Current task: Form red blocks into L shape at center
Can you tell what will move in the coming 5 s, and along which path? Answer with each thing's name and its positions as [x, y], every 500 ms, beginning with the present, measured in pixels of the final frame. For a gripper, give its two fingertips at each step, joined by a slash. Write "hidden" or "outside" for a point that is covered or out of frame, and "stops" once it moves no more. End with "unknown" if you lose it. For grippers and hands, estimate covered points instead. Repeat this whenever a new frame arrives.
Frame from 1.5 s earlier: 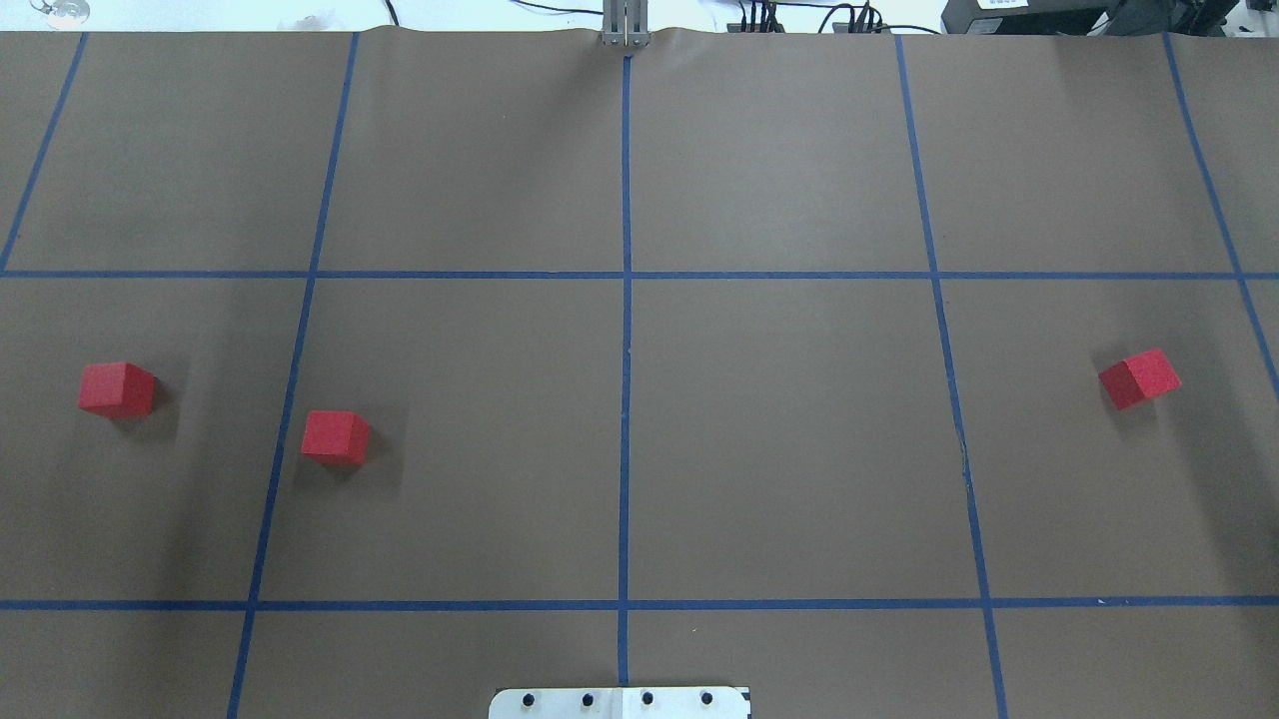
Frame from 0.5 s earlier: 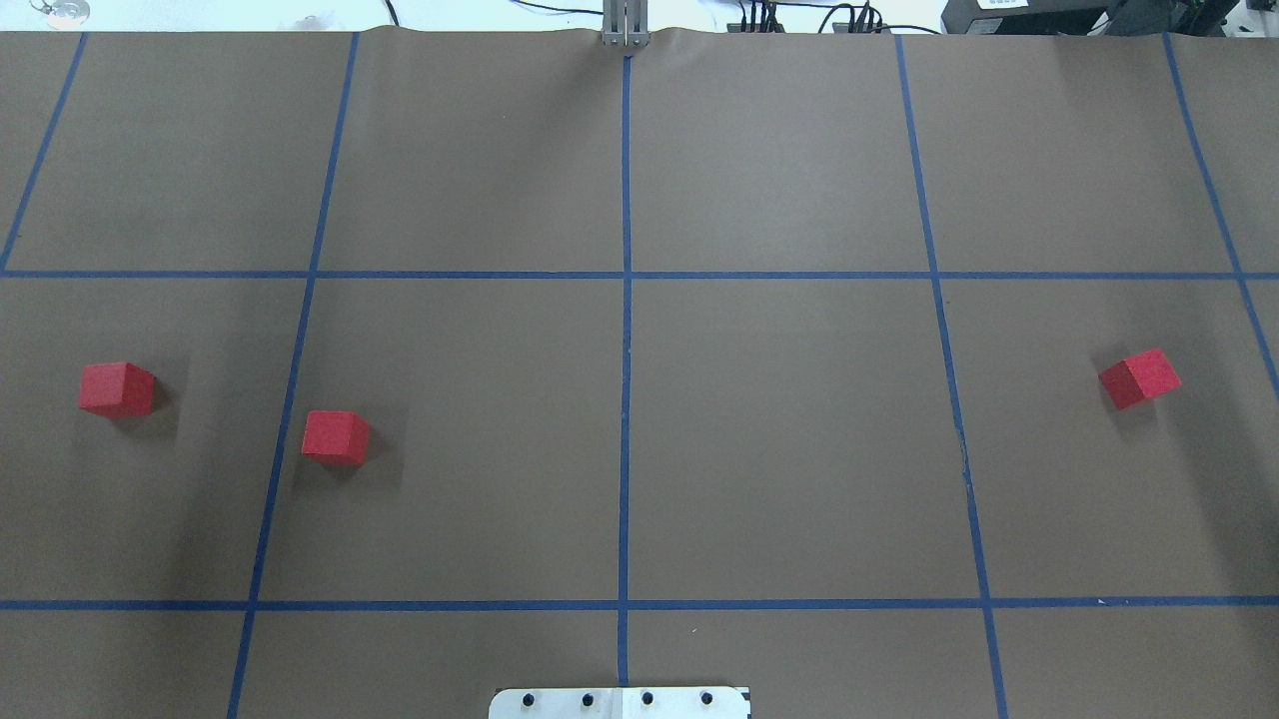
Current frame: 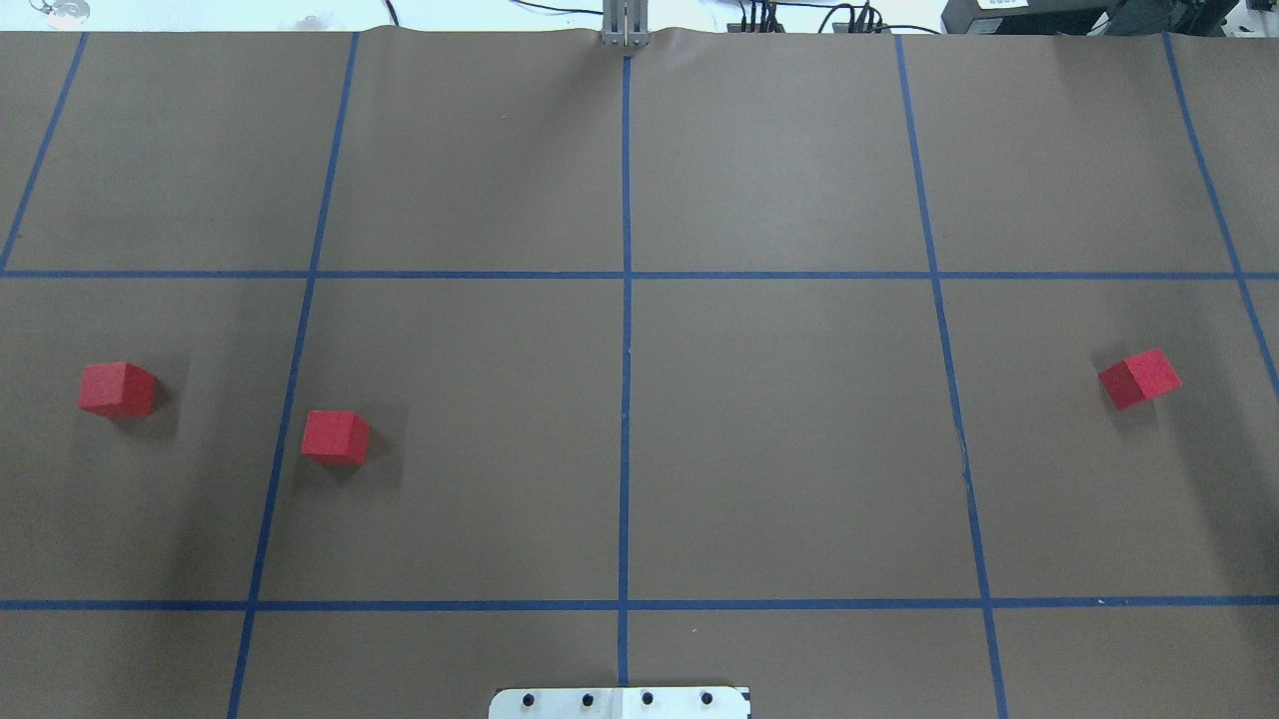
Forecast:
red cube: [336, 437] [336, 437] [336, 437] [336, 437] [336, 437] [336, 437] [336, 437] [336, 437] [341, 441] [346, 446] [410, 402]
robot's left gripper: outside outside outside outside/[5, 234] [105, 282]/[186, 289] [264, 363]/[345, 359] [289, 396]/[369, 392] [291, 411]/[370, 407] [294, 422]/[371, 419] [316, 430]/[367, 428] [381, 396]/[427, 393]

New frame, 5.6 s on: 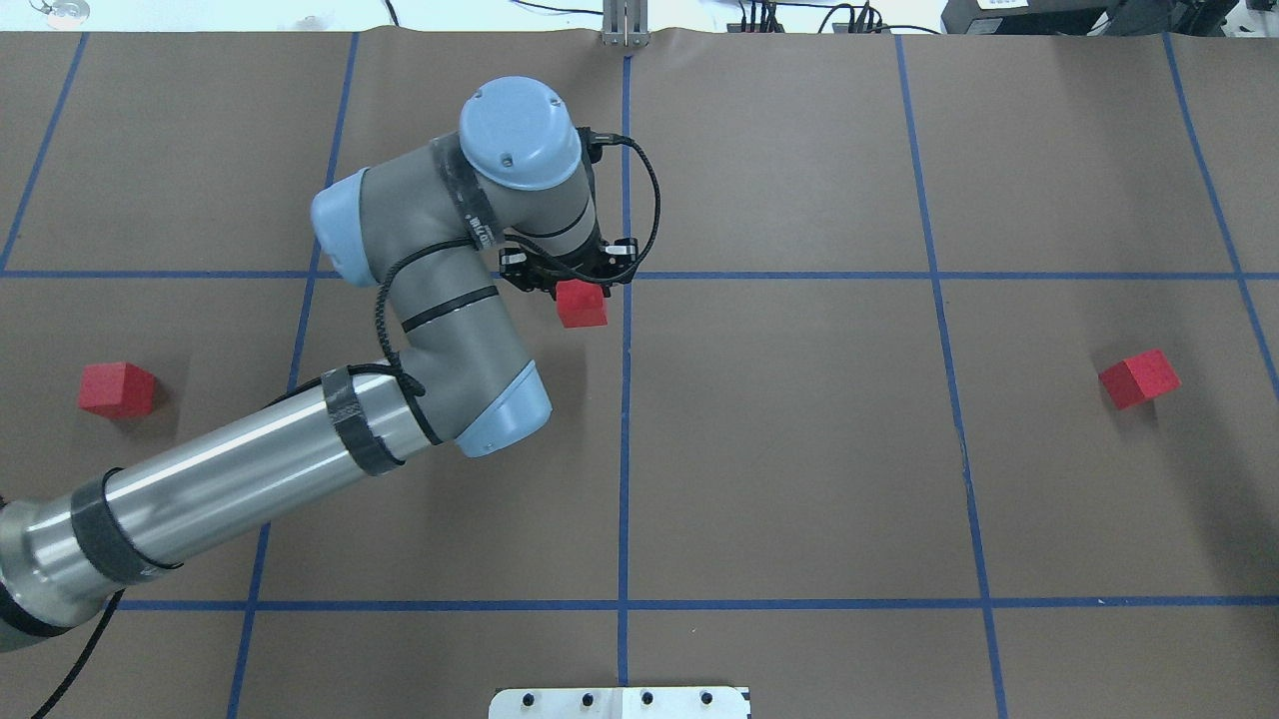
red cube: [580, 300] [606, 308] [617, 328] stops
robot's left gripper: [553, 294]/[597, 291] [593, 305]/[636, 304] [596, 320]/[637, 320] [600, 326]/[642, 326] [593, 325]/[650, 325] [579, 274]/[654, 271] [492, 232]/[571, 231] [462, 225]/[543, 226] stops
robot's right gripper: outside outside outside outside outside outside [1200, 299]/[1271, 293] [1146, 333]/[1212, 321] [1124, 360]/[1189, 344] [1121, 384]/[1184, 367] [1117, 382]/[1162, 369]

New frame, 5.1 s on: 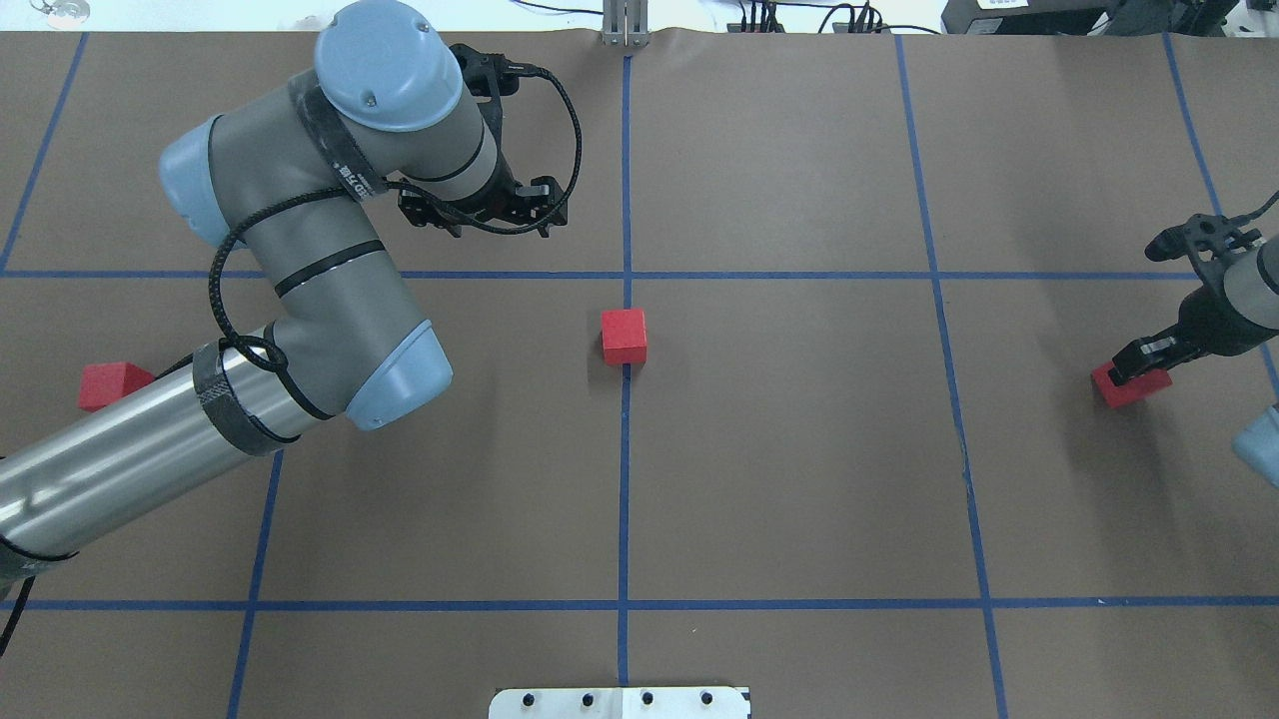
red cube: [1131, 377] [1073, 314] [937, 223] [777, 215] [678, 309] [632, 402] [623, 421] [629, 393] [633, 384] [629, 379] [626, 371]
robot's left gripper: [460, 226]/[540, 227] [419, 237]/[501, 238] [264, 262]/[347, 271] [188, 270]/[271, 284] [180, 265]/[264, 278] [179, 264]/[264, 277] [180, 263]/[264, 276] [180, 263]/[264, 276] [176, 261]/[261, 273] stops
robot's right gripper: [1113, 379]/[1155, 367] [1066, 321]/[1101, 311] [915, 197]/[956, 194] [752, 195]/[798, 195] [652, 300]/[700, 303] [604, 404]/[650, 403] [598, 418]/[643, 414] [608, 388]/[651, 386] [614, 377]/[657, 376] [607, 375]/[650, 373] [605, 364]/[647, 363]

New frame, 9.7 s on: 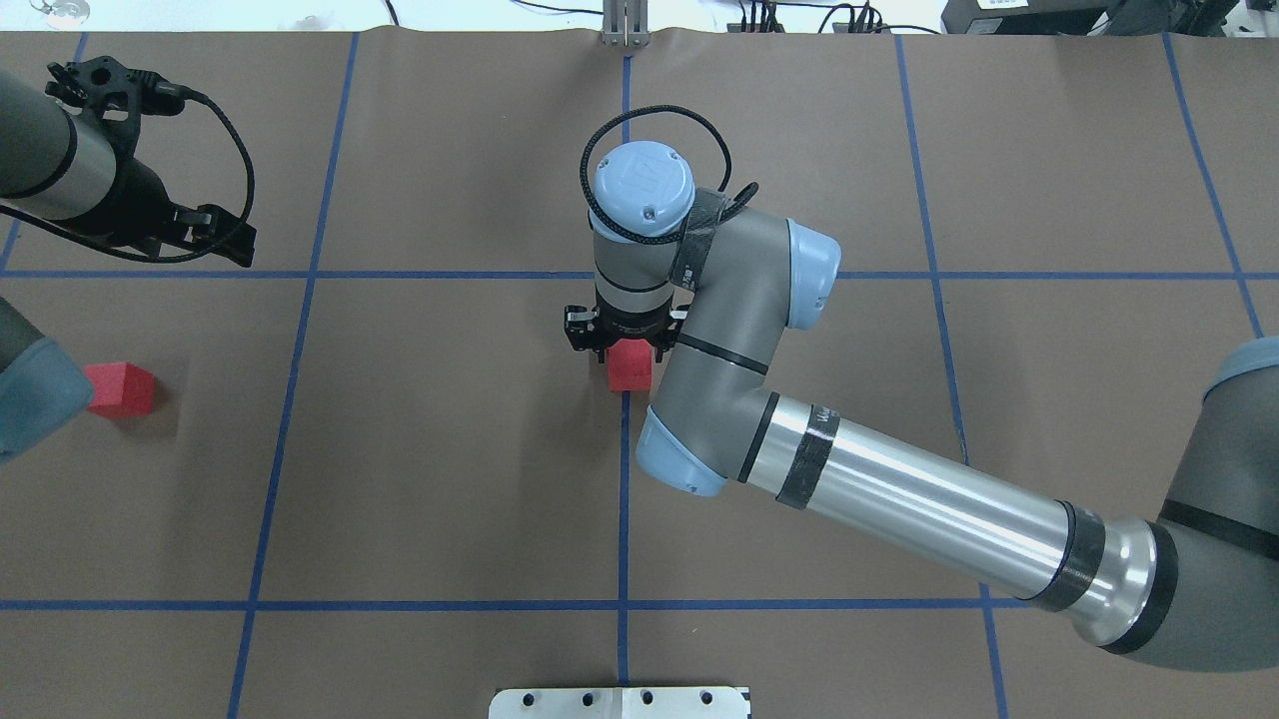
red cube: [118, 389] [118, 389] [118, 389] [118, 389] [118, 389] [118, 389] [118, 389] [118, 389] [128, 369] [157, 309] [187, 249]
robot's left gripper: [159, 246]/[245, 257] [157, 246]/[243, 257] [110, 282]/[196, 290] [41, 338]/[123, 344] [36, 355]/[115, 351] [50, 352]/[127, 347] [55, 360]/[132, 355] [72, 377]/[148, 374] [93, 376]/[149, 374] [98, 343]/[141, 338] [118, 241]/[166, 226]
robot's right gripper: [606, 356]/[656, 355] [599, 331]/[656, 332] [631, 228]/[712, 238] [807, 159]/[884, 153] [866, 165]/[940, 154] [875, 168]/[949, 158] [881, 162]/[955, 153] [883, 157]/[956, 148] [883, 157]/[957, 148] [886, 156]/[960, 147] [901, 166]/[975, 157]

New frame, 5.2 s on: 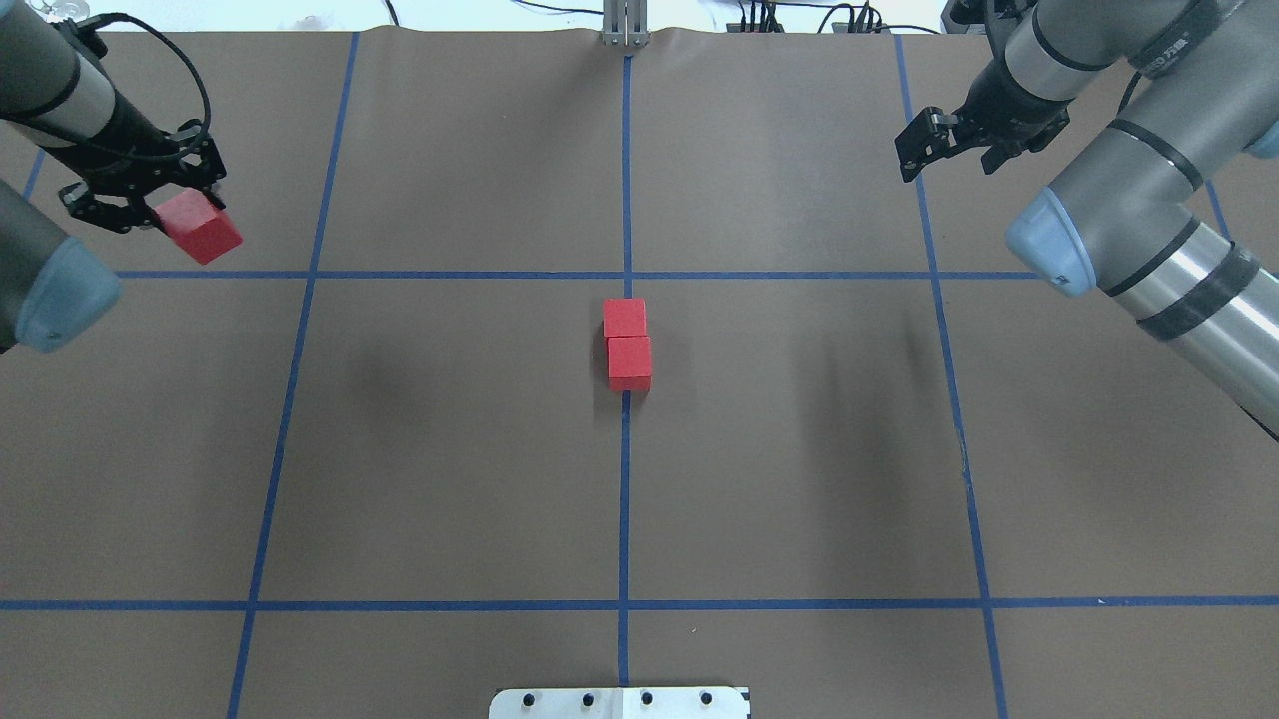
red cube: [198, 226] [361, 252] [480, 275] [522, 277] [538, 287] [556, 292] [571, 310] [576, 321] [579, 324] [582, 327] [585, 333]
robot's left gripper: [170, 229]/[214, 206] [342, 273]/[366, 236] [459, 291]/[469, 253] [504, 297]/[510, 260] [517, 305]/[518, 268] [543, 315]/[543, 277] [554, 330]/[554, 293] [559, 341]/[559, 304] [561, 345]/[562, 307] stops
robot's right gripper: [907, 175]/[981, 167] [926, 197]/[1001, 190] [931, 203]/[1005, 195] stops

